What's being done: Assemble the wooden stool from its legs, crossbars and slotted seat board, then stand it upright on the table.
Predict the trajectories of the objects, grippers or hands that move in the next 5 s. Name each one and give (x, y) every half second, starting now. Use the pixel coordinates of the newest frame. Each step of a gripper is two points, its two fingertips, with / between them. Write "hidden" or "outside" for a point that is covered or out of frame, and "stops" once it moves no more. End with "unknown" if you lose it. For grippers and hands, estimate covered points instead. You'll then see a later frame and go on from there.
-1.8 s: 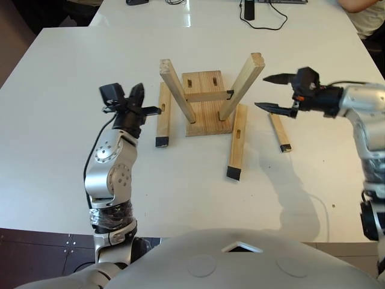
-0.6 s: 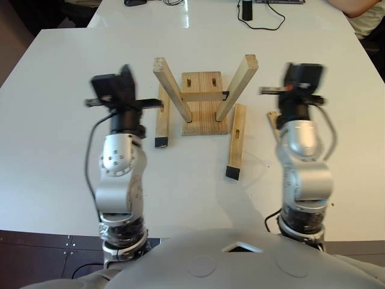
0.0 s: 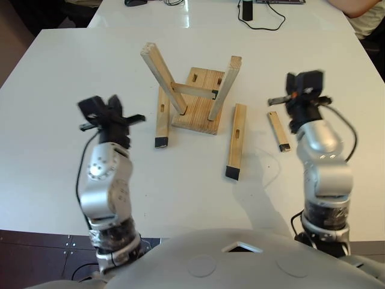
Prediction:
wooden stool seat with two legs and crossbar: (194, 93) (194, 93) (194, 93) (189, 96) (184, 100) (188, 111) (189, 109) (187, 98) (189, 92) (193, 89) (193, 89)
slotted wooden leg with black tip: (163, 114) (163, 114) (163, 114) (161, 114) (158, 113) (156, 113) (155, 113) (153, 112) (150, 111) stops
slotted wooden leg with black tip: (237, 141) (237, 141) (237, 141) (237, 141) (237, 141) (237, 142) (238, 141) (239, 148) (238, 154) stops
left gripper: (112, 96)/(116, 95) outside (172, 1)/(176, 3) (175, 66)/(178, 67) (178, 140)/(180, 141) (173, 160)/(176, 162) (190, 154)/(192, 157) (184, 134)/(186, 136) (175, 116)/(177, 117) (171, 101)/(173, 103) (145, 104)/(147, 105)
right gripper: (288, 73)/(292, 73) (218, 3)/(222, 2) (198, 13)/(201, 10) (197, 56)/(199, 53) (198, 105)/(199, 102) (189, 102)/(191, 100) (211, 95)/(213, 93) (224, 104)/(225, 102) (218, 121)/(219, 118) (210, 136)/(212, 134) (270, 133)/(271, 131)

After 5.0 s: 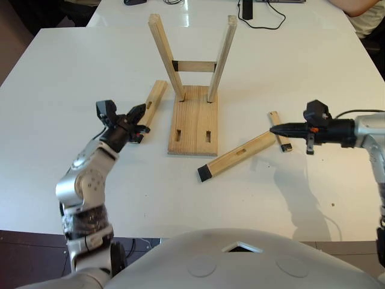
short wooden crossbar: (280, 131) (280, 131) (280, 131) (280, 131) (280, 131) (280, 131) (278, 103) hidden (249, 17) (242, 24) (230, 37)
left gripper: (144, 104)/(146, 105) (159, 104)/(162, 106) (161, 108)/(162, 110) (156, 112)/(158, 113) (153, 115)/(156, 116) (141, 108)/(144, 108) (147, 77)/(150, 77) outside (168, 0)/(182, 0) (173, 0)/(186, 0) (181, 0)/(192, 1)
right gripper: (269, 131)/(271, 128) (271, 166)/(272, 164) (263, 114)/(265, 112) (275, 133)/(284, 128) (276, 143)/(291, 136) (277, 145)/(289, 139) (275, 116)/(282, 113) (263, 0)/(269, 0) (257, 29)/(263, 22) (251, 49)/(257, 40) (246, 64)/(250, 54)

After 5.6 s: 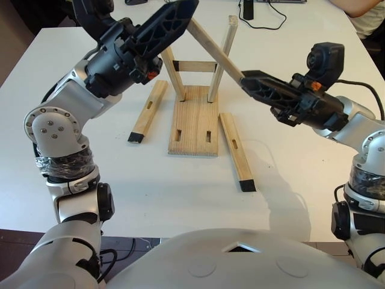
wooden stool seat with two legs and crossbar: (193, 89) (193, 89) (197, 89) (200, 89) (199, 89) (200, 89) (201, 89) (203, 89) stops
slotted wooden leg with black tip: (148, 111) (148, 111) (154, 112) (172, 118) (172, 119) (174, 130) (176, 143) (177, 137) (177, 131) (175, 125) (173, 126)
slotted wooden leg with black tip: (237, 152) (237, 152) (239, 152) (241, 151) (241, 151) (241, 151) (242, 151) (243, 151) stops
short wooden crossbar: (216, 52) (170, 50) (119, 99) (154, 87) (163, 99) (164, 110) (164, 122) (168, 116) (171, 110) (168, 106) (163, 107)
left gripper: (190, 0)/(199, 2) (155, 17)/(165, 28) (113, 80)/(121, 86) (153, 68)/(159, 78) (165, 82)/(169, 92) (165, 95)/(167, 104) (166, 108)/(166, 117) (171, 102)/(172, 111) (176, 96)/(178, 105) (171, 96)/(175, 107) (131, 106)/(139, 119)
right gripper: (239, 81)/(242, 71) (248, 82)/(256, 70) (257, 75)/(269, 68) (252, 73)/(264, 66) (251, 77)/(263, 72) (251, 88)/(262, 83) (250, 100)/(261, 96) (250, 98)/(261, 95) (250, 96)/(261, 94) (250, 96)/(262, 95) (263, 106)/(275, 107)

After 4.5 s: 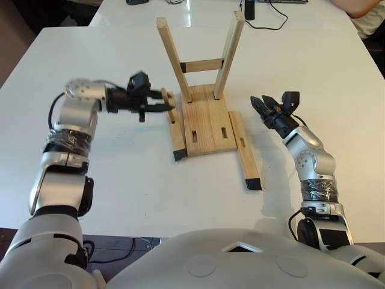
slotted wooden leg with black tip: (175, 125) (173, 126) (173, 126) (173, 126) (173, 126) (173, 126) (173, 126) (173, 126) (173, 125) (172, 124) (160, 103)
short wooden crossbar: (168, 106) (163, 107) (166, 105) (165, 106) (164, 107) (164, 107) (163, 107) (163, 106) (164, 105) (167, 104) (150, 83)
left gripper: (171, 96)/(175, 107) (131, 106)/(139, 119) (141, 21)/(156, 13) (142, 27)/(158, 19) (139, 34)/(155, 26) (134, 42)/(151, 35) (133, 50)/(149, 44) (142, 80)/(159, 76) (165, 125)/(183, 123) (166, 129)/(181, 128) (153, 114)/(166, 111)
right gripper: (250, 96)/(262, 95) (263, 106)/(275, 107) (264, 104)/(276, 105) (264, 103)/(276, 104) (265, 103)/(277, 104) (265, 102)/(277, 104) (264, 102)/(276, 103) (264, 103)/(276, 104) (265, 105)/(278, 106) (266, 105)/(278, 106) (267, 92)/(280, 93)

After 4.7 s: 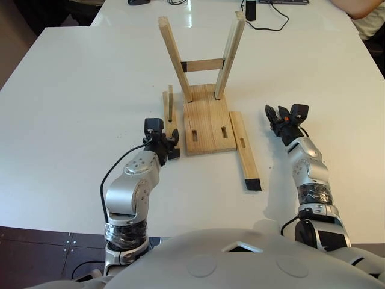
wooden stool seat with two legs and crossbar: (205, 87) (205, 87) (205, 87) (205, 87) (205, 87) (205, 87) (205, 87) (205, 87) (204, 86) (203, 83) (200, 79)
slotted wooden leg with black tip: (171, 124) (152, 89) (134, 55) (129, 29) (177, 36) (226, 43) (235, 48) (243, 59) (248, 74) (247, 88) (244, 98)
short wooden crossbar: (170, 104) (137, 69) (103, 35) (84, 8) (126, 11) (168, 13) (161, 20) (184, 45) (203, 71) (206, 88) (208, 99)
left gripper: (164, 131)/(177, 129) (146, 103)/(159, 99) (127, 75)/(142, 69) (120, 54)/(134, 50) (155, 62)/(169, 71) (191, 69)/(203, 92) (195, 78)/(206, 103) (188, 97)/(199, 115) (173, 99)/(184, 110) (156, 85)/(169, 89) (143, 73)/(158, 72)
right gripper: (266, 105)/(279, 106) (268, 84)/(280, 85) (269, 63)/(282, 64) (267, 46)/(278, 44) (248, 44)/(248, 27) (230, 43)/(218, 10) (217, 48)/(211, 24) (222, 65)/(222, 46) (226, 85)/(230, 67) (229, 98)/(231, 81) (227, 107)/(229, 91)

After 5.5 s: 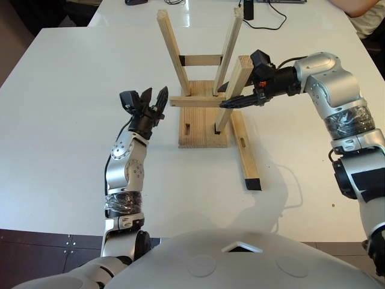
wooden stool seat with two legs and crossbar: (202, 82) (197, 75) (198, 71) (199, 67) stops
slotted wooden leg with black tip: (234, 94) (231, 90) (230, 87) stops
slotted wooden leg with black tip: (245, 151) (245, 151) (247, 152) (250, 151) (250, 145) (252, 138) (254, 133) (254, 133) (253, 133) (260, 114) (309, 9)
short wooden crossbar: (197, 102) (195, 96) (195, 92) (194, 89) stops
left gripper: (152, 87)/(167, 86) (154, 90)/(168, 89) (147, 96)/(161, 94) (136, 102)/(150, 98) (119, 107)/(133, 101) (118, 108)/(132, 102) (123, 115)/(136, 109) (120, 119)/(134, 113) (121, 119)/(134, 113) (91, 104)/(103, 94) (30, 0)/(51, 0)
right gripper: (220, 105)/(218, 90) (216, 102)/(215, 86) (230, 114)/(231, 99) (241, 128)/(246, 112) (254, 151)/(258, 131) (268, 156)/(272, 137) (268, 135)/(280, 125) (252, 141)/(265, 130) (247, 148)/(265, 134) (255, 126)/(272, 121) (303, 0)/(318, 0)

